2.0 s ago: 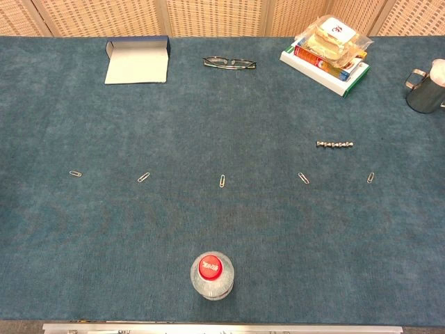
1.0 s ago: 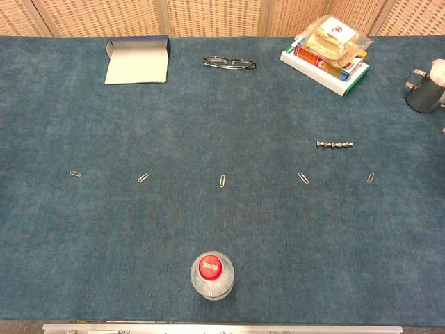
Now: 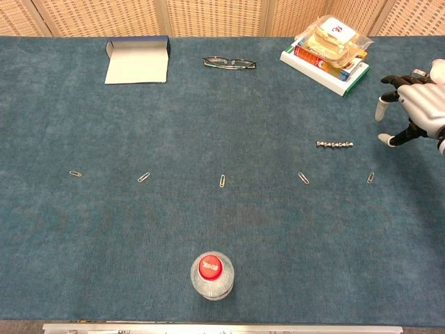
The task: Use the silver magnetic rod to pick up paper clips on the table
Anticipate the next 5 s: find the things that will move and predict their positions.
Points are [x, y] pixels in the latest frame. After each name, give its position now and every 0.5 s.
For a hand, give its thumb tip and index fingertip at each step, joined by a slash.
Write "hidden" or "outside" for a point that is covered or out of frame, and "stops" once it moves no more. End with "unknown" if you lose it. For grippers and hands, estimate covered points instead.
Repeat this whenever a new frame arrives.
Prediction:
silver magnetic rod: [334, 145] [334, 145] [334, 145] [334, 145] [334, 145] [334, 143] [340, 141] [357, 146] [379, 161] [396, 174] [408, 180]
right robot hand: [380, 136]/[378, 120] [363, 147]/[361, 131] [350, 148]/[349, 136] [347, 149]/[345, 139] [345, 149]/[343, 141] [345, 148]/[343, 141] [350, 146]/[350, 139] [368, 150]/[368, 143] [390, 166]/[390, 158] [409, 179]/[408, 171] [420, 186]/[420, 178]

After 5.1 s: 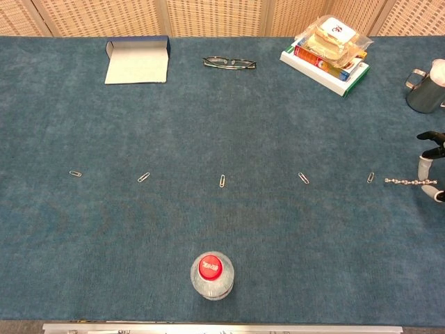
silver magnetic rod: [411, 182] [400, 179] [381, 170] [348, 164] [330, 167] [323, 170] [322, 168] [320, 160] [322, 155] [316, 143] [298, 127]
silver paper clip: [371, 177] [370, 177] [357, 172] [327, 168] [310, 172] [302, 175] [302, 172] [299, 165] [301, 159] [294, 148] [277, 132]
silver paper clip: [303, 178] [303, 178] [303, 178] [303, 178] [303, 178] [303, 178] [302, 176] [299, 170] [300, 164] [294, 153] [277, 137]
right robot hand: [423, 187]/[423, 180] [412, 183]/[412, 176] [393, 174]/[393, 166] [360, 168]/[359, 161] [342, 170]/[340, 163] [334, 172]/[332, 165] [333, 170]/[332, 163] [332, 163]/[331, 156] [334, 157]/[332, 151] [328, 146]/[326, 139] [311, 129]/[309, 122]

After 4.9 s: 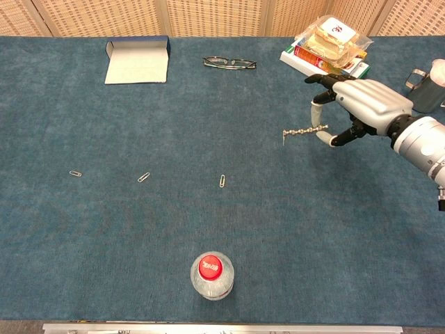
silver magnetic rod: [305, 131] [271, 110] [232, 98] [194, 100] [161, 103] [150, 112] [165, 126] [169, 129] stops
silver paper clip: [284, 136] [250, 117] [213, 106] [177, 109] [145, 112] [135, 116] [155, 117] [160, 118] stops
silver paper clip: [284, 141] [251, 122] [213, 112] [179, 114] [147, 117] [137, 120] [144, 124] stops
left robot hand: outside outside outside outside outside outside outside outside [35, 124]/[54, 94] [71, 122]/[92, 92] [120, 132]/[143, 109]
right robot hand: [318, 134]/[316, 127] [284, 111]/[282, 104] [243, 99]/[241, 93] [206, 100]/[203, 94] [173, 103]/[170, 97] [161, 112]/[157, 104] [174, 123]/[148, 77] [234, 109]/[207, 47] [312, 83]/[295, 14] [382, 67]/[378, 0] outside

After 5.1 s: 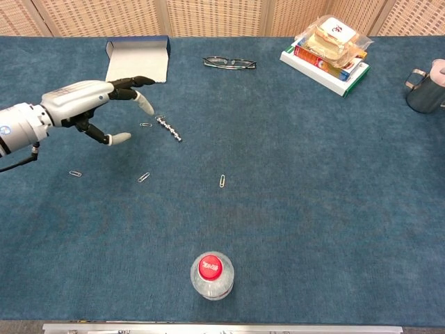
left robot hand: [129, 135]/[152, 113] [151, 132]/[172, 117] [162, 132]/[178, 122] [168, 134]/[180, 127] [172, 136]/[184, 128] [174, 140]/[183, 131] [172, 140]/[181, 131] [172, 142]/[180, 133] [172, 143]/[179, 134] [172, 143]/[178, 135] [172, 143]/[175, 136]

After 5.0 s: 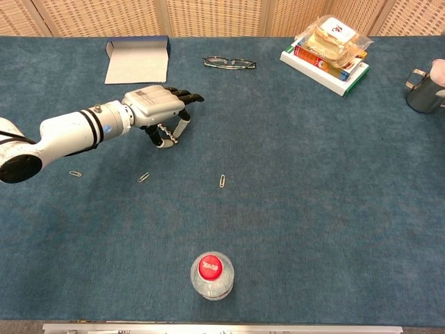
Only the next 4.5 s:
silver magnetic rod: [165, 131] [161, 131] [156, 131] [154, 130] [145, 134] [141, 158] [139, 170] [123, 159] [88, 135] [85, 126]
silver paper clip: hidden [152, 124] [153, 126] [159, 128] [151, 132] [148, 156] [145, 168] [130, 158] [97, 141] [83, 138]
silver paper clip: hidden hidden [149, 131] [157, 133] [148, 138] [145, 162] [143, 174] [127, 164] [94, 144] [81, 138]
silver paper clip: [143, 177] [143, 177] [143, 177] [143, 177] [143, 177] [143, 177] [142, 177] [127, 165] [94, 145] [82, 139]
left robot hand: [172, 143]/[175, 136] [169, 142]/[170, 135] [160, 139]/[161, 131] [152, 133]/[152, 127] [141, 138]/[141, 131] [137, 162]/[137, 155] [135, 174]/[135, 166] [120, 163]/[119, 156] [76, 136]/[84, 119] [24, 124]/[41, 81]
right robot hand: [436, 93]/[444, 31] [435, 93]/[444, 31] [432, 92]/[437, 31] [434, 88]/[440, 25] [432, 88]/[437, 26] [435, 95]/[442, 32] [434, 99]/[441, 37] [432, 100]/[437, 38] [432, 99]/[437, 38] outside

